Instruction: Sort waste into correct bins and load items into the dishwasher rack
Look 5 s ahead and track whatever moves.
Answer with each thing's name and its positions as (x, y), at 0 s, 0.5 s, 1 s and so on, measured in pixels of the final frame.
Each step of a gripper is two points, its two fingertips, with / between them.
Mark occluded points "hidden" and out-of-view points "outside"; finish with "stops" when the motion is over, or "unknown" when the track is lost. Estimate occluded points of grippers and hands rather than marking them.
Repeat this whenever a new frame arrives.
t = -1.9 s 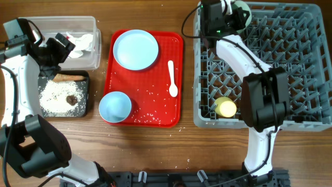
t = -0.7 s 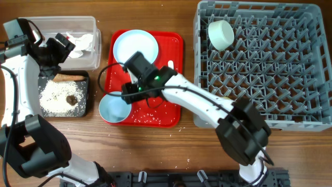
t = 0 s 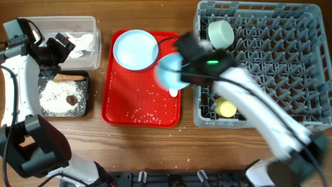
light blue bowl: (173, 71) (226, 52) (238, 52) (230, 62) (223, 72) stops
light blue plate: (136, 50) (136, 50) (136, 50) (136, 50) (136, 50) (138, 49) (177, 32) (243, 27) (261, 35) (257, 39) (257, 39)
robot's right gripper: (194, 73)/(194, 73) (257, 52)/(257, 52) (247, 40)/(247, 40) (216, 62)/(229, 45) (137, 40)/(153, 33) (154, 60)/(157, 60) (179, 47)/(179, 47) (311, 25)/(311, 25) (259, 29)/(278, 20) (167, 46)/(189, 45) (161, 78)/(172, 78)

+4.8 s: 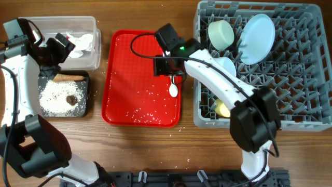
white plastic spoon: (172, 79) (163, 80) (155, 81) (159, 75) (200, 60) (222, 73) (245, 85) (258, 93) stops
robot's right gripper: (156, 70)/(170, 69) (165, 81)/(177, 81) (150, 78)/(160, 80) (152, 81)/(153, 81) (230, 57)/(231, 57) (263, 83)/(263, 84) (254, 61)/(277, 80) (245, 63)/(272, 74) (240, 90)/(272, 84) (225, 99)/(252, 93) (225, 99)/(252, 93)

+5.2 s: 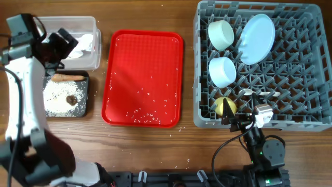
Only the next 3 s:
robot's left gripper: (60, 62)/(76, 41) (71, 69)/(101, 69) (83, 95)/(111, 96) (86, 99)/(113, 99) stops

